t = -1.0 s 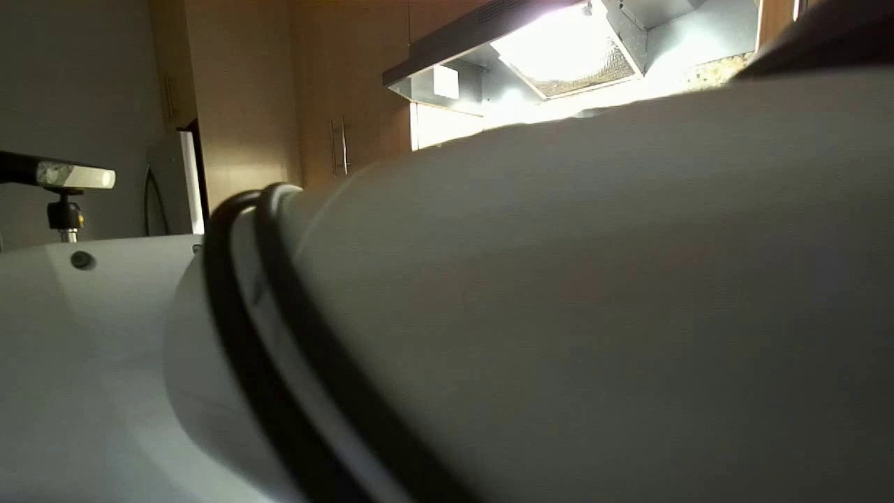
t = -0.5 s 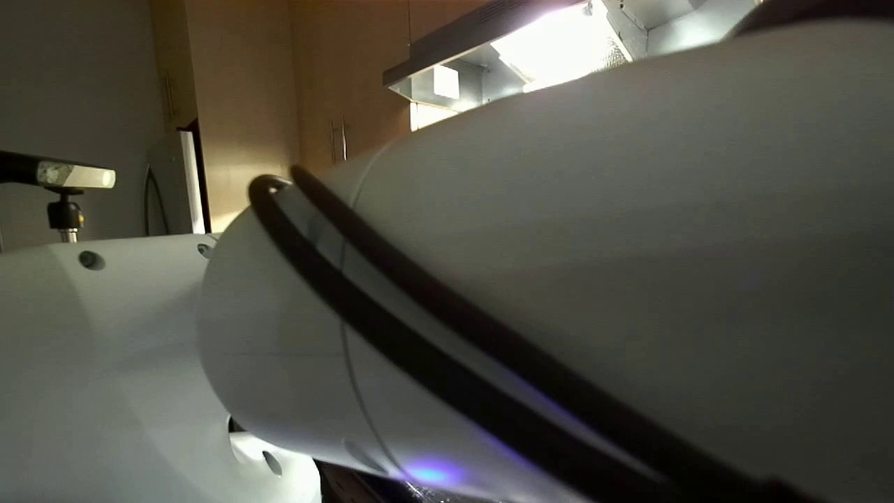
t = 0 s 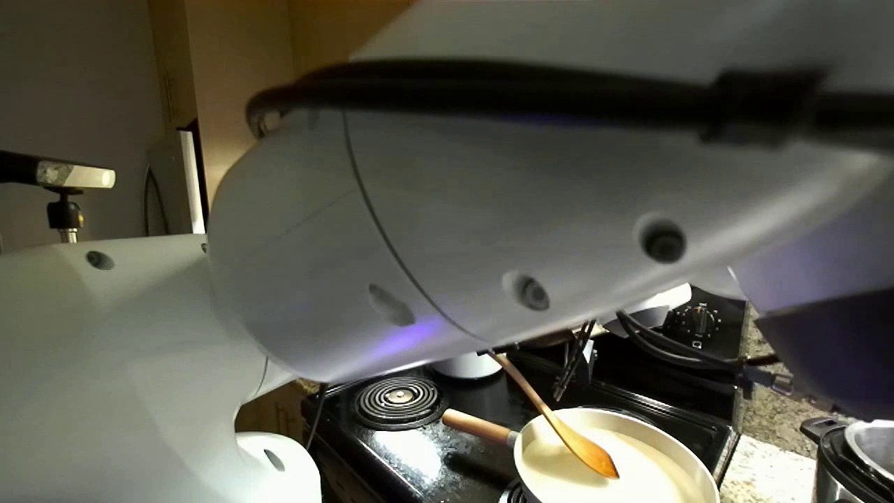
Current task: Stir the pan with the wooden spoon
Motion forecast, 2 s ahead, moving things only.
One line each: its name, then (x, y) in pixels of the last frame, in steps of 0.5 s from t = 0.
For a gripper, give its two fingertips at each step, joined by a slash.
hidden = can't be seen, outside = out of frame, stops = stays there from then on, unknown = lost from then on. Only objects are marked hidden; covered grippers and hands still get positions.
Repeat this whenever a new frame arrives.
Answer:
wooden spoon: (556, 416) (549, 437) (553, 471) (571, 471) (588, 471)
gripper: (480, 347)/(475, 351) (468, 369)/(464, 370) (475, 392)/(468, 387) (494, 402)/(476, 387) (523, 385)/(496, 385)

